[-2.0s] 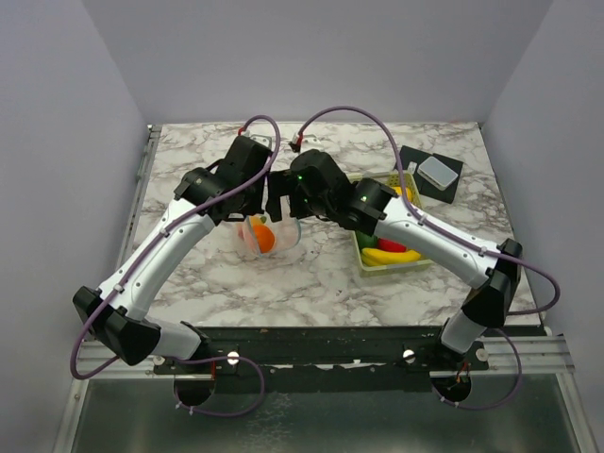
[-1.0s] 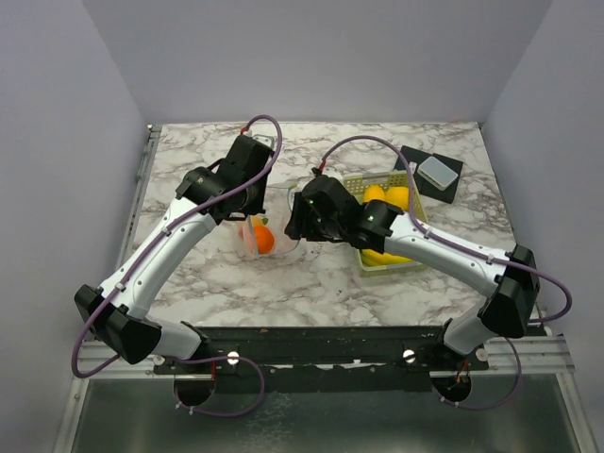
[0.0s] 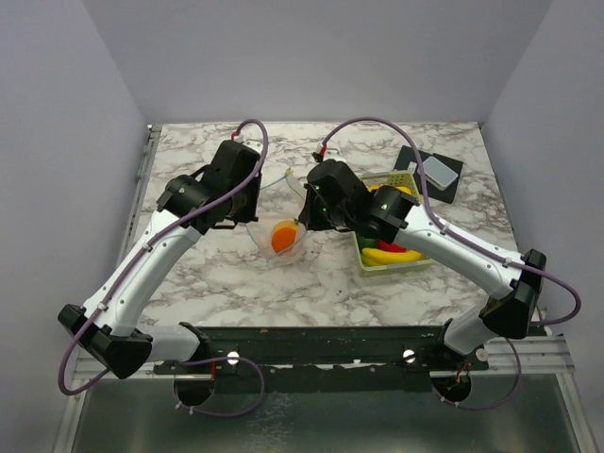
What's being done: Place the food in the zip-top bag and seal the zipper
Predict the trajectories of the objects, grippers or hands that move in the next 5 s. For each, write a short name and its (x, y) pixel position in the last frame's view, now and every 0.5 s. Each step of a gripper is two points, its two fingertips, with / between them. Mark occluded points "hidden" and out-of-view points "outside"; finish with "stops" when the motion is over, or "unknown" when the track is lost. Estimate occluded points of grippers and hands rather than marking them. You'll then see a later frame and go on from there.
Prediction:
clear zip-top bag: (280, 223) (291, 229) (300, 227) (290, 224) (293, 219) (304, 215) (303, 222) (307, 222) (307, 210) (299, 200) (296, 224)
orange: (284, 240) (299, 254) (305, 254) (273, 248) (287, 244) (314, 238) (313, 250) (318, 247) (320, 231) (304, 221) (292, 246)
yellow bell pepper: (286, 230) (305, 244) (310, 240) (276, 235) (292, 230) (318, 221) (316, 237) (322, 232) (324, 214) (309, 204) (298, 226)
robot's left gripper: (251, 211)/(251, 211) (266, 224)/(266, 224) (278, 224)/(278, 224) (275, 195)/(275, 195) (273, 200)/(273, 200) (273, 214)/(273, 214) (277, 205)/(277, 205) (275, 221)/(275, 221) (268, 226)/(268, 226) (265, 190)/(265, 190) (265, 231)/(265, 231)
robot's right gripper: (302, 218)/(302, 218) (317, 229)/(317, 229) (323, 224)/(323, 224) (321, 216)/(321, 216) (318, 211)/(318, 211) (330, 205)/(330, 205) (327, 196)/(327, 196) (329, 206)/(329, 206) (339, 212)/(339, 212) (337, 174)/(337, 174) (331, 225)/(331, 225)

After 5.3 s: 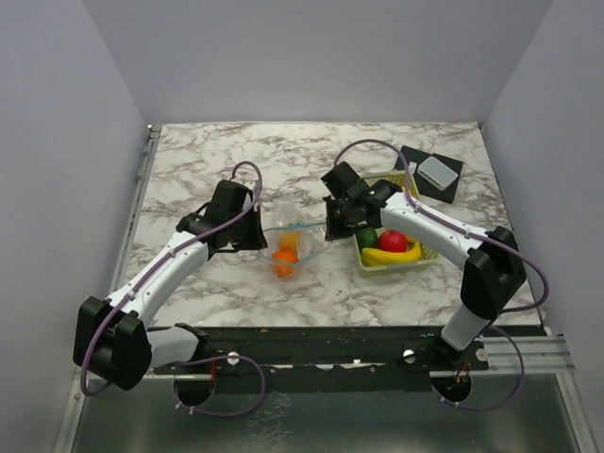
clear zip-top bag: (293, 240) (293, 232) (294, 225) (294, 217) (291, 216) (288, 222) (286, 224) (284, 223) (279, 224) (273, 226) (269, 226)
orange: (284, 262) (289, 252) (293, 246) (286, 240) (280, 242) (273, 251) (273, 250) (271, 248) (266, 250) (261, 252) (258, 251)
yellow bell pepper: (291, 242) (292, 230) (293, 226) (286, 222) (281, 225) (276, 234) (275, 233) (274, 231) (270, 232) (266, 234) (264, 234)
red apple: (392, 242) (392, 242) (392, 242) (392, 242) (392, 242) (392, 242) (392, 242) (392, 242) (392, 238) (393, 233) (387, 219)
robot's left gripper: (266, 244)/(266, 244) (264, 195)/(264, 195) (266, 242)/(266, 242) (266, 190)/(266, 190) (268, 205)/(268, 205) (265, 213)/(265, 213) (264, 211)/(264, 211) (262, 209)/(262, 209) (254, 211)/(254, 211) (255, 217)/(255, 217) (257, 217)/(257, 217)
robot's right gripper: (329, 237)/(329, 237) (330, 191)/(330, 191) (328, 225)/(328, 225) (331, 187)/(331, 187) (329, 206)/(334, 206) (326, 190)/(353, 191) (365, 213)/(393, 214) (382, 235)/(414, 239) (378, 236)/(409, 241) (384, 243)/(404, 246) (385, 216)/(406, 220)

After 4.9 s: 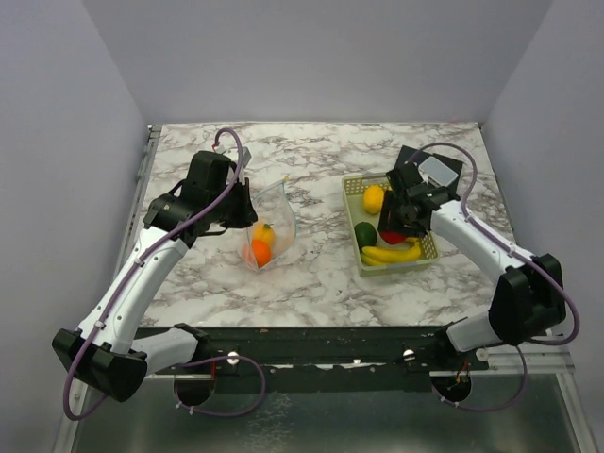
clear zip-top bag: (268, 227) (274, 222) (275, 222) (275, 223) (275, 225) (273, 230) (278, 231) (278, 230) (277, 229) (282, 226) (287, 224)
orange: (257, 253) (263, 247) (261, 247) (261, 247) (261, 246) (254, 249) (261, 250) (262, 251) (260, 252) (279, 254) (297, 259)
yellow bell pepper: (262, 235) (267, 230) (265, 230) (265, 230) (265, 229) (261, 231) (265, 233) (266, 233) (265, 233) (283, 236) (298, 242)
red apple: (394, 230) (370, 186) (319, 177) (293, 185) (276, 194) (275, 223) (282, 231) (284, 232) (281, 232) (291, 228) (299, 227)
robot's right gripper: (385, 230)/(407, 234) (367, 185)/(389, 187) (310, 184)/(331, 177) (277, 199)/(298, 188) (270, 203)/(292, 192) (264, 198)/(299, 185) (278, 198)/(313, 187) (302, 217)/(330, 209) (304, 234)/(318, 232) (297, 212)/(297, 212) (313, 211)/(313, 211)

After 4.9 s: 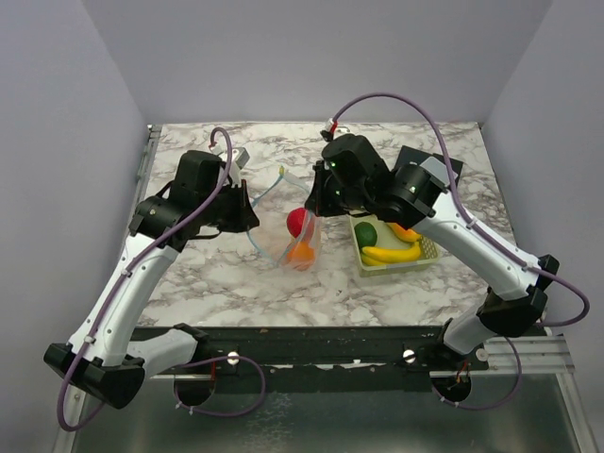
clear zip-top bag: (287, 222) (289, 236) (291, 242) (310, 219) (314, 214) (310, 219) (307, 222) (307, 224) (304, 220) (301, 219) (300, 227)
orange: (300, 256) (284, 271) (288, 269) (323, 241) (327, 242) (320, 250) (320, 251) (321, 252) (312, 251) (301, 252) (293, 260)
yellow bell pepper: (302, 240) (282, 254) (277, 256) (314, 224) (326, 222) (323, 230) (319, 231) (320, 232) (313, 232) (304, 234) (296, 245)
red apple: (301, 224) (290, 243) (294, 232) (318, 207) (319, 211) (311, 223) (306, 225) (306, 226) (300, 224) (293, 223) (288, 232)
robot's left gripper: (259, 221)/(259, 221) (270, 233)/(270, 233) (273, 238)/(273, 238) (270, 204)/(270, 204) (270, 211)/(271, 211) (266, 215)/(277, 216) (276, 222)/(287, 221) (275, 225)/(285, 224) (284, 220)/(284, 220) (279, 206)/(279, 206) (279, 217)/(279, 217)
robot's right gripper: (308, 205)/(308, 205) (320, 221)/(320, 221) (321, 220)/(321, 220) (322, 196)/(322, 196) (324, 197)/(324, 197) (322, 201)/(322, 201) (321, 201)/(321, 201) (321, 202)/(321, 202) (321, 202)/(321, 202) (326, 204)/(326, 204) (324, 214)/(324, 214)

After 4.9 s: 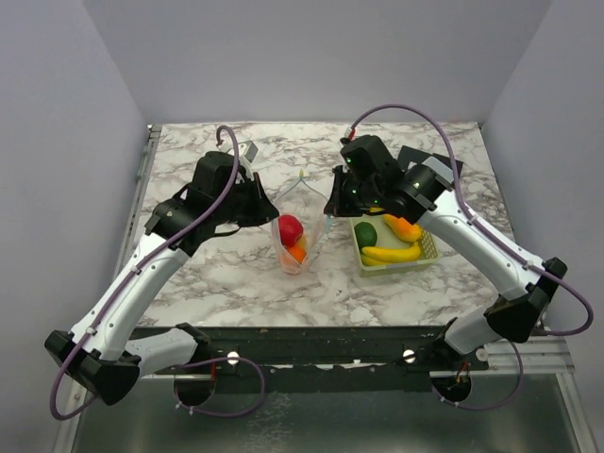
clear zip-top bag: (300, 225) (297, 239) (294, 235) (294, 230) (295, 220) (296, 234) (286, 197) (294, 218) (291, 225) stops
orange: (293, 258) (293, 268) (293, 264) (297, 260) (303, 251) (304, 257) (278, 228) (298, 251) (285, 257) (267, 251) (269, 251)
yellow bell pepper: (296, 243) (296, 253) (294, 249) (297, 244) (301, 233) (297, 235) (274, 212) (296, 235) (286, 239) (272, 233) (274, 233)
red apple: (288, 229) (287, 242) (284, 240) (287, 236) (288, 227) (289, 235) (281, 193) (298, 216) (294, 220) (287, 216) (288, 216)
robot's left gripper: (278, 212)/(278, 212) (281, 233)/(281, 233) (281, 226)/(281, 226) (280, 223)/(280, 223) (279, 214)/(279, 214) (280, 230)/(280, 230) (274, 191)/(274, 191) (278, 209)/(278, 209) (277, 210)/(277, 210) (268, 199)/(268, 199) (265, 202)/(265, 202)
robot's right gripper: (327, 211)/(327, 211) (315, 224)/(318, 224) (308, 231)/(320, 231) (308, 222)/(308, 222) (313, 216)/(313, 216) (312, 230)/(312, 230) (312, 197)/(312, 197) (315, 213)/(315, 213) (309, 214)/(327, 213) (328, 197)/(355, 197) (355, 211)/(386, 214)

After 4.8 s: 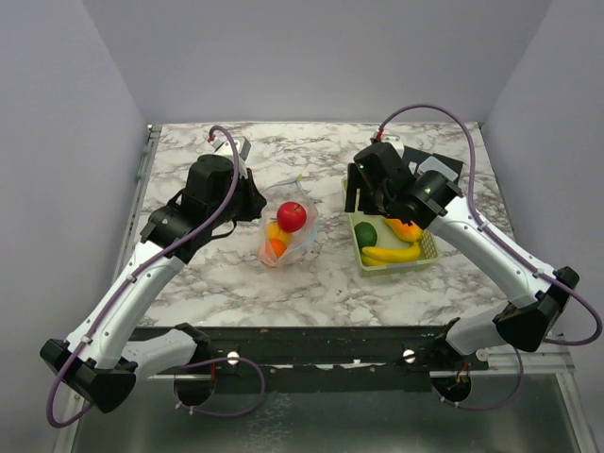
clear zip-top bag: (289, 223) (282, 226) (276, 226) (277, 228) (277, 228) (277, 228) (277, 228) (278, 228) (282, 231) (289, 234) (291, 235)
yellow bell pepper: (277, 233) (269, 234) (269, 236) (268, 237) (268, 237) (268, 237) (268, 237) (268, 237) (270, 239) (277, 243) (279, 245)
dark green avocado: (366, 236) (366, 236) (366, 236) (366, 236) (367, 237) (371, 235) (360, 199) (320, 201) (298, 213) (295, 221) (294, 236)
robot's left gripper: (265, 200)/(265, 200) (265, 201)/(265, 201) (262, 208)/(262, 208) (269, 212)/(269, 212) (271, 212)/(271, 212) (271, 212)/(271, 212) (271, 212)/(271, 212) (272, 211)/(272, 211) (274, 210)/(274, 210) (278, 207)/(278, 207) (279, 208)/(279, 208)
robot's right gripper: (348, 201)/(377, 203) (361, 216)/(391, 221) (360, 217)/(388, 224) (359, 227)/(384, 233) (360, 233)/(381, 238) (364, 230)/(383, 234) (358, 193)/(377, 197) (313, 201)/(331, 198) (289, 215)/(307, 210) (288, 223)/(308, 218) (281, 225)/(305, 219)

